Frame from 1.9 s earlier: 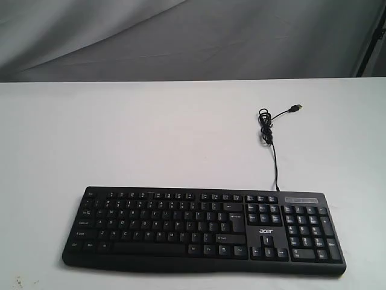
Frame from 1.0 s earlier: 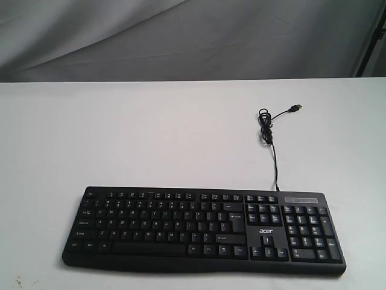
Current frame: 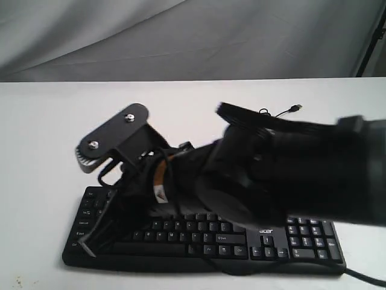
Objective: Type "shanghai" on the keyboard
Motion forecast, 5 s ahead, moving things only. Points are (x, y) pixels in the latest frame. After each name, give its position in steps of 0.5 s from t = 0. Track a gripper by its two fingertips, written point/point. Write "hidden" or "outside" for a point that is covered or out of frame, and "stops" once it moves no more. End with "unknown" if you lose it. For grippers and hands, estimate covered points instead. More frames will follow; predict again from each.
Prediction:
robot's right gripper: (116, 199)/(116, 199) (105, 214)/(105, 214) (98, 216)/(98, 216) (106, 219)/(106, 219) (105, 222)/(105, 222) (148, 212)/(148, 212) (149, 213)/(149, 213) (152, 222)/(152, 222) (152, 222)/(152, 222) (90, 210)/(90, 210) (94, 218)/(94, 218)

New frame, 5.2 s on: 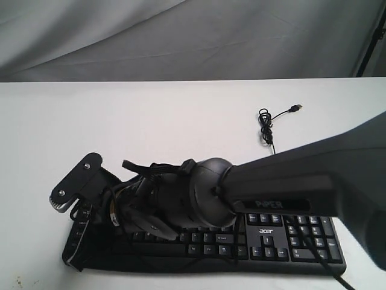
robot's right gripper: (95, 221)/(95, 221) (95, 213)/(95, 213) (152, 228)/(152, 228) (152, 230)/(152, 230) (155, 228)/(155, 228) (155, 229)/(155, 229) (136, 220)/(136, 220) (137, 220)/(137, 220) (141, 217)/(141, 217) (142, 222)/(142, 222) (145, 218)/(145, 218)

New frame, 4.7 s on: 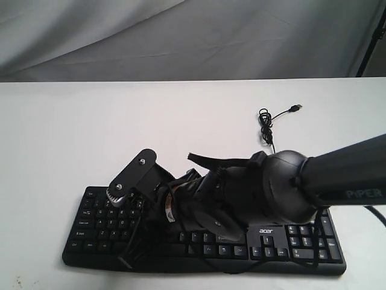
robot's right gripper: (142, 219)/(142, 219) (148, 221)/(148, 221) (152, 221)/(152, 221) (129, 212)/(129, 212) (96, 215)/(96, 215) (92, 220)/(92, 220) (98, 206)/(98, 206) (166, 209)/(166, 209) (172, 204)/(172, 204) (174, 209)/(174, 209) (174, 198)/(174, 198)

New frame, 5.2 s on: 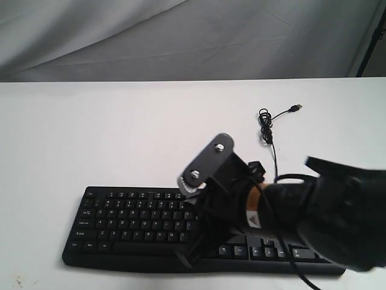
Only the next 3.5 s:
robot's right gripper: (187, 204)/(187, 204) (207, 217)/(207, 217) (228, 219)/(228, 219) (351, 200)/(351, 200) outside outside stops

